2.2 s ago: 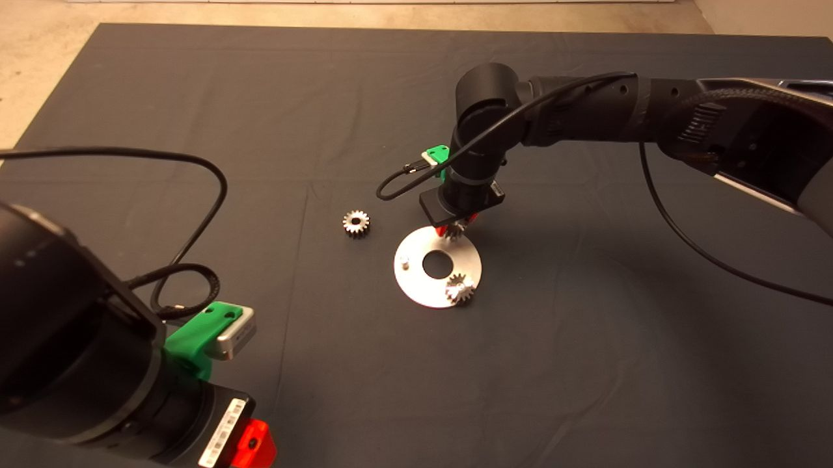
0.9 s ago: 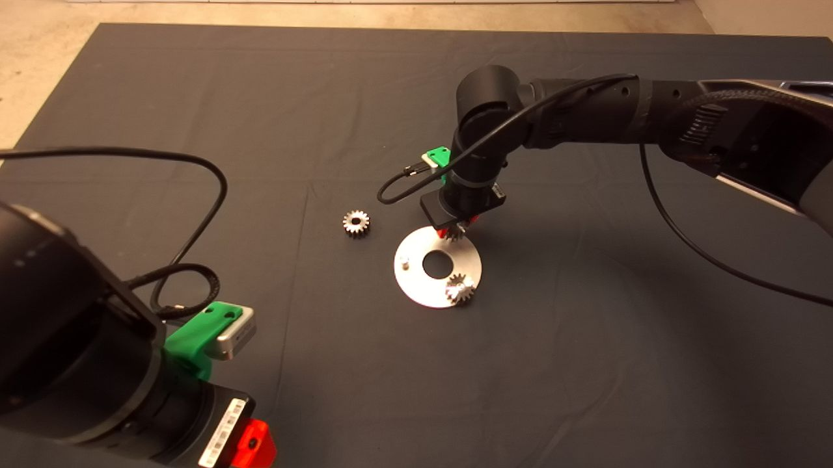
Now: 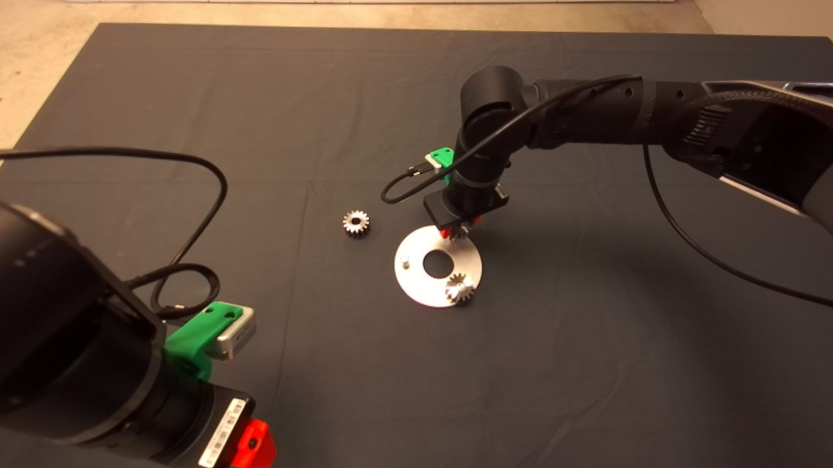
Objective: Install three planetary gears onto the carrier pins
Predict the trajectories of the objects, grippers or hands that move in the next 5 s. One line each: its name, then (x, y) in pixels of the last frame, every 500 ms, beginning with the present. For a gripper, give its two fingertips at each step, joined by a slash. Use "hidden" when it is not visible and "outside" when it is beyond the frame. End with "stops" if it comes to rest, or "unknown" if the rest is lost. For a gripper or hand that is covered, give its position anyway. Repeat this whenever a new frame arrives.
robot's left gripper: (168, 441)/(260, 461) (168, 441)/(260, 461) (168, 441)/(260, 461) (168, 441)/(260, 461) (166, 441)/(258, 460) (175, 417)/(264, 436) (232, 343)/(311, 350) (265, 303)/(338, 308) (284, 274)/(355, 274) (285, 248)/(353, 243) (293, 259)/(357, 250)
robot's right gripper: (447, 233)/(466, 225) (446, 234)/(465, 226) (445, 234)/(466, 226) (443, 235)/(469, 225) (446, 239)/(477, 223) (506, 253)/(543, 231) (544, 281)/(591, 253) (573, 305)/(629, 275) (600, 310)/(660, 287) (602, 329)/(658, 307) (602, 328)/(659, 306)

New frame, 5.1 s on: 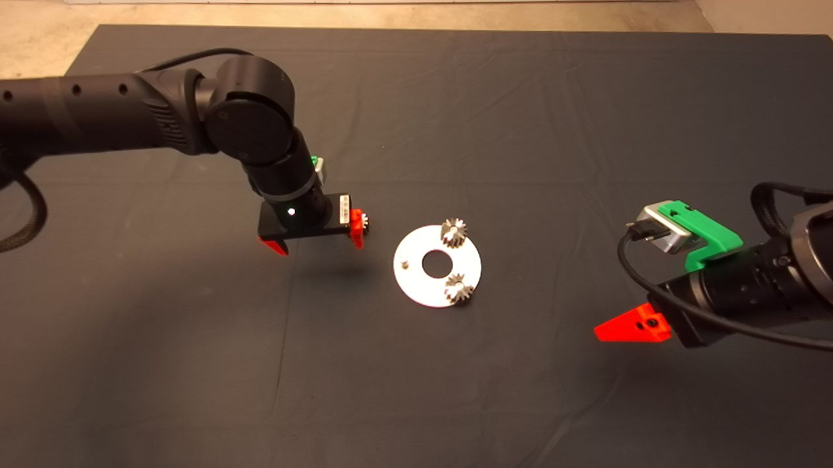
robot's left gripper: (293, 255)/(355, 246) (312, 243)/(371, 230) (329, 232)/(385, 222) (326, 224)/(380, 217) (326, 225)/(378, 219) (327, 241)/(376, 237) (333, 238)/(378, 235) (345, 236)/(385, 235) (340, 229)/(377, 229) (348, 230)/(380, 230) (348, 230)/(374, 230)

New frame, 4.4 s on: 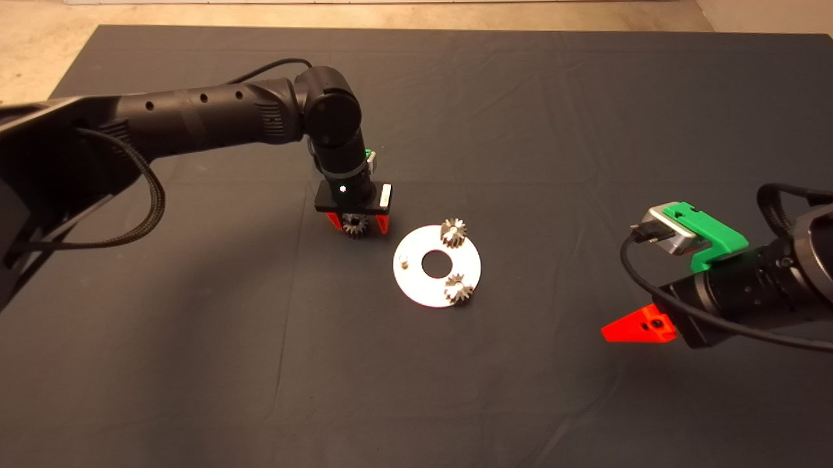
small silver gear: (357, 224) (357, 224) (357, 224) (355, 224) (351, 216) (346, 207) (351, 232) (369, 264) (377, 274) (381, 274) (384, 274)
robot's left gripper: (348, 230)/(381, 230) (348, 230)/(376, 230) (349, 231)/(372, 231) (350, 231)/(369, 231) (347, 232)/(364, 232) (341, 231)/(357, 233) (348, 244)/(366, 245) (358, 283)/(378, 282) (385, 262)/(404, 260) (378, 253)/(396, 249) (379, 268)/(397, 264)

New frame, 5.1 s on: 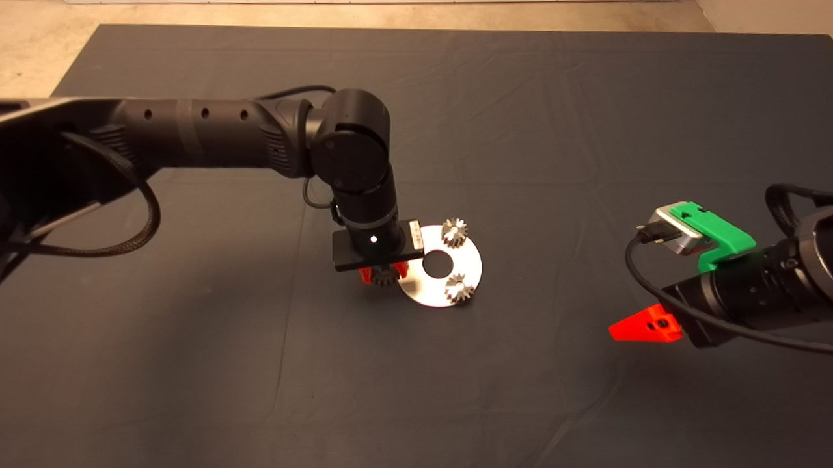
small silver gear: (385, 274) (391, 269) (402, 265) (403, 260) stops
robot's left gripper: (380, 280)/(398, 276) (386, 275)/(404, 272) (396, 271)/(413, 268) (407, 264)/(423, 261) (399, 259)/(416, 257) (388, 256)/(405, 253) (393, 263)/(409, 260) (395, 266)/(412, 264) (398, 266)/(415, 264) (400, 262)/(417, 260) (394, 261)/(410, 260)

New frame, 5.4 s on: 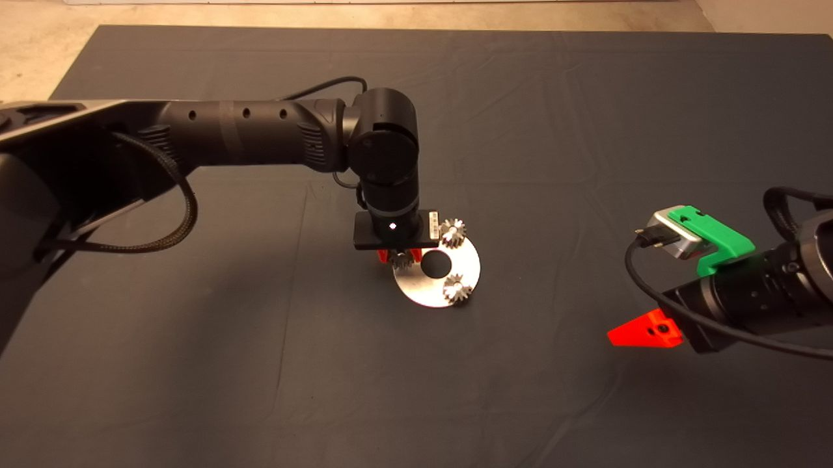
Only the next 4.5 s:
robot's left gripper: (393, 261)/(410, 260) (393, 261)/(410, 260) (392, 262)/(409, 260) (392, 262)/(409, 261) (390, 262)/(411, 261) (386, 265)/(411, 263) (384, 264)/(412, 263) (395, 265)/(426, 264) (388, 269)/(427, 268) (334, 268)/(384, 270)

